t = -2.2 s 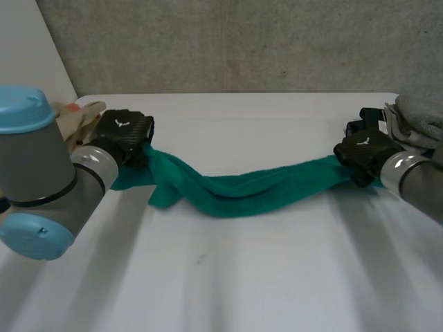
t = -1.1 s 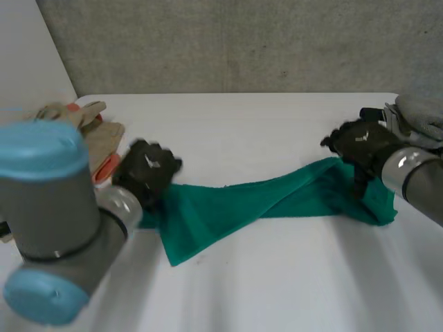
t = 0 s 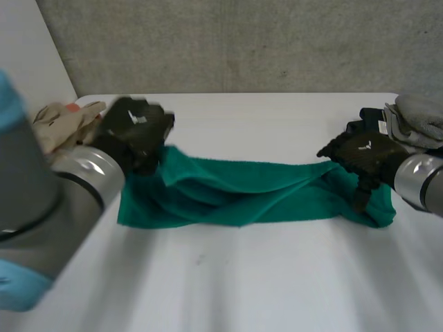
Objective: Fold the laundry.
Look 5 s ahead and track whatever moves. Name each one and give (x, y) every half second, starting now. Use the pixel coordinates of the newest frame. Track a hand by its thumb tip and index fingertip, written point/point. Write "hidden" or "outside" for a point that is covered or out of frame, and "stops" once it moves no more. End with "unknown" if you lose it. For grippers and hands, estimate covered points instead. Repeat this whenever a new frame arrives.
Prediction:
green towel: (251, 192) (228, 177) (232, 176) (235, 175) (232, 172) (227, 168) (254, 157) (281, 145) (280, 131) (256, 133) (223, 181)
left robot hand: (154, 168)/(165, 147) (147, 103)/(153, 80) (135, 124)/(140, 105) (122, 146)/(128, 130) (114, 147)/(120, 131) (106, 144)/(113, 125) (124, 150)/(131, 116) (143, 157)/(150, 107) (179, 169)/(184, 129) (195, 175)/(199, 158) (110, 150)/(119, 133)
right robot hand: (359, 210)/(318, 155) (313, 195)/(278, 159) (313, 206)/(286, 175) (312, 217)/(295, 191) (322, 208)/(311, 186) (335, 195)/(330, 176) (328, 162)/(320, 142) (322, 130)/(311, 108) (311, 81)/(301, 62) (310, 67)/(299, 51) (345, 195)/(325, 180)

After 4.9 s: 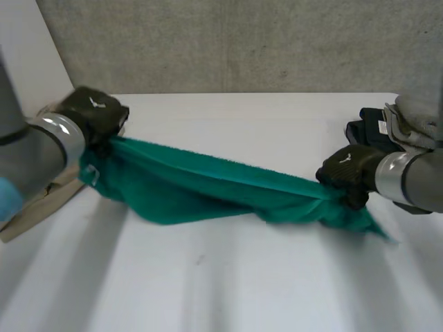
green towel: (223, 188) (223, 151) (228, 146) (236, 174) (238, 186) (243, 212) (238, 194) (230, 165) (233, 180) (242, 223) (244, 208)
left robot hand: (108, 152)/(118, 135) (116, 141)/(123, 124) (121, 145)/(127, 128) (123, 160)/(128, 144) (119, 182)/(127, 165) (108, 233)/(123, 218) (111, 217)/(124, 202) (117, 185)/(125, 169) (106, 206)/(118, 191) (85, 263)/(106, 249) (101, 196)/(114, 183)
right robot hand: (347, 201)/(325, 187) (337, 169)/(321, 155) (334, 171)/(322, 157) (341, 211)/(327, 191) (358, 232)/(338, 207) (391, 259)/(365, 243) (381, 233)/(360, 220) (359, 193)/(346, 182) (377, 209)/(363, 199) (422, 263)/(401, 252) (383, 190)/(366, 174)

